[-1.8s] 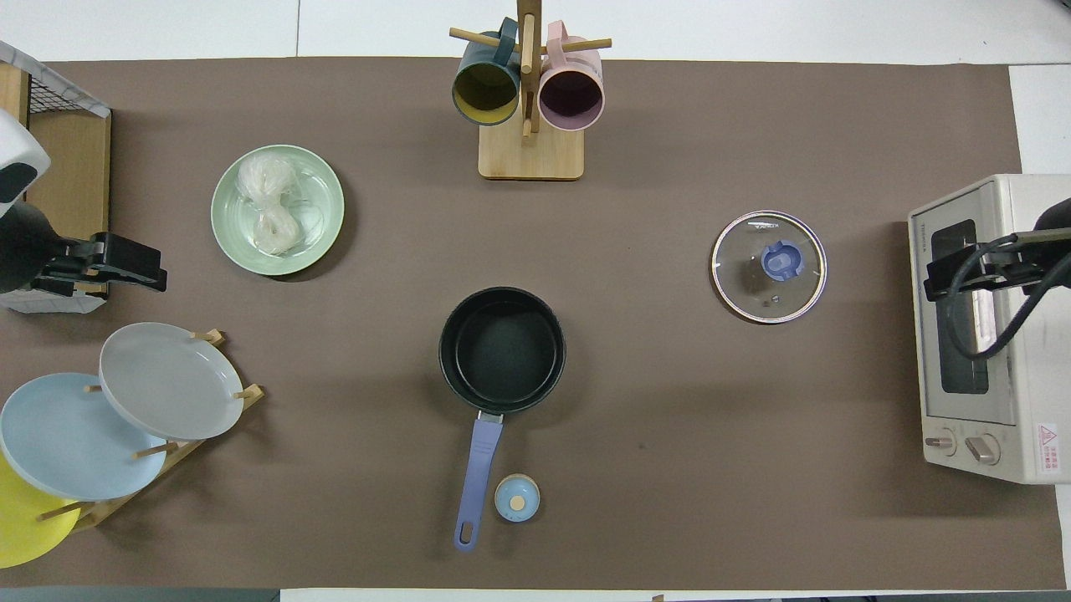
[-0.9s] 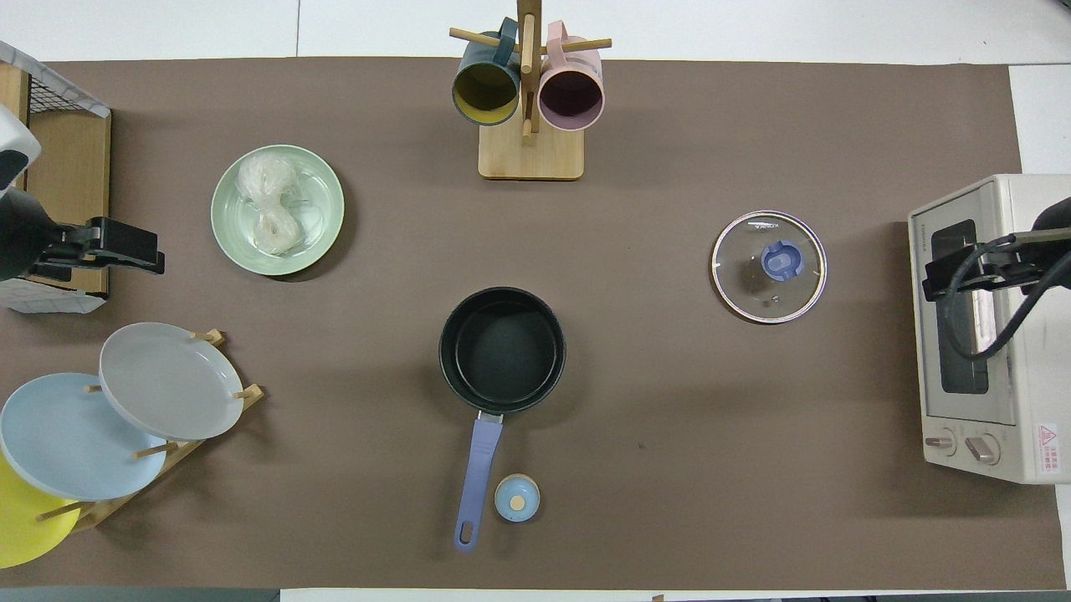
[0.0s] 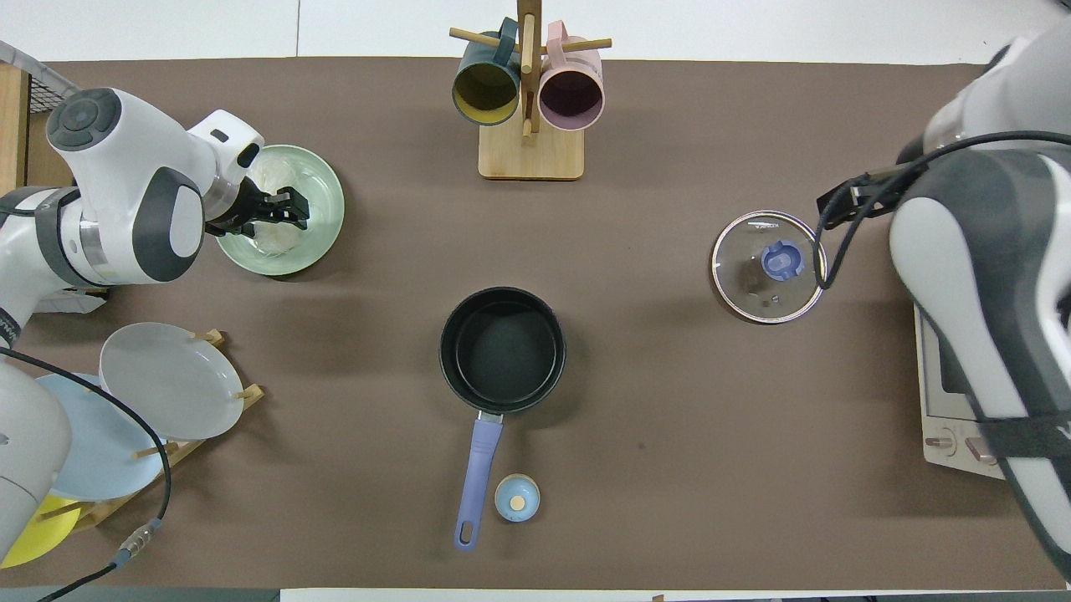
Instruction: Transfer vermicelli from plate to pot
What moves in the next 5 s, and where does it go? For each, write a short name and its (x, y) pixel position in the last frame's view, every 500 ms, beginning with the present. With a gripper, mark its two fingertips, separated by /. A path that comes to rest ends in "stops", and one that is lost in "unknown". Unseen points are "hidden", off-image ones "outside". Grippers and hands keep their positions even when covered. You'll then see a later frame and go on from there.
white vermicelli bundle: (273, 202) (273, 199) (319, 207) (432, 267) (490, 331) (502, 348) (503, 349) (502, 348) (502, 348) hidden hidden
glass lid with blue knob: (768, 266) (768, 266) (768, 266) (768, 266) (768, 266) (769, 266) (770, 265) (768, 260) (695, 259) (564, 310) hidden
robot's left gripper: (296, 223)/(254, 232) (279, 207)/(261, 211) (288, 204)/(272, 209) (488, 319)/(471, 323) (503, 353)/(488, 357) (513, 356)/(498, 360) (495, 342)/(425, 358) (254, 269)/(175, 276) (191, 265)/(113, 271) (161, 274)/(74, 277) (162, 274)/(73, 277)
robot's right gripper: (885, 200)/(808, 214) (828, 217)/(764, 228) (810, 243)/(753, 261) (800, 250)/(747, 272) (801, 250)/(749, 272) (796, 249)/(754, 268) (795, 249)/(759, 267) (790, 234)/(752, 252) (714, 237)/(667, 252) (600, 297)/(550, 301) (542, 325)/(494, 323)

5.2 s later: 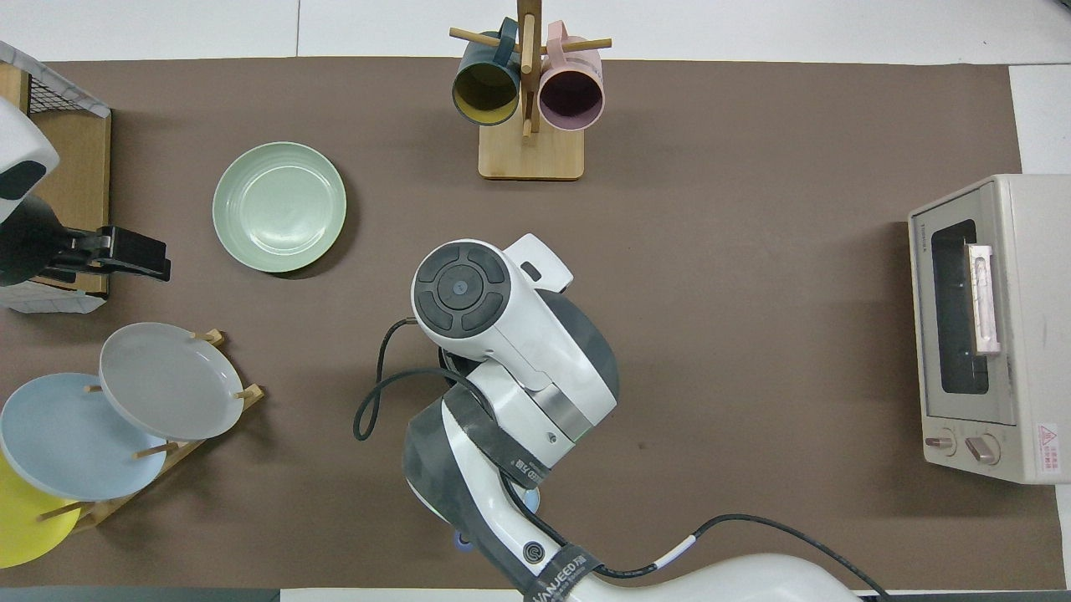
robot's right gripper: (530, 334)/(484, 333) (526, 329)/(481, 328) (523, 336)/(478, 336) (524, 339)/(478, 338) (527, 342)/(481, 342) (523, 346)/(478, 343) (534, 344)/(469, 341) (600, 291)/(530, 287) (815, 237)/(732, 235) (944, 259)/(853, 263) (1003, 271)/(915, 282)

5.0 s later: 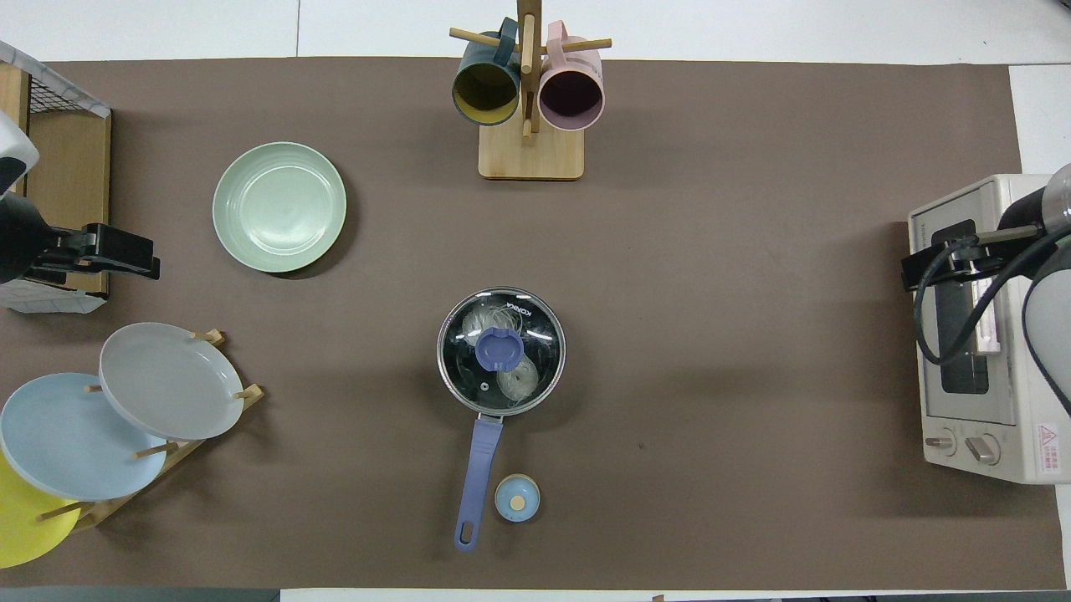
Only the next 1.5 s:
robot's right gripper: (1006, 272)/(917, 283) (1000, 271)/(912, 282) (1021, 264)/(929, 274) (1028, 265)/(936, 274)

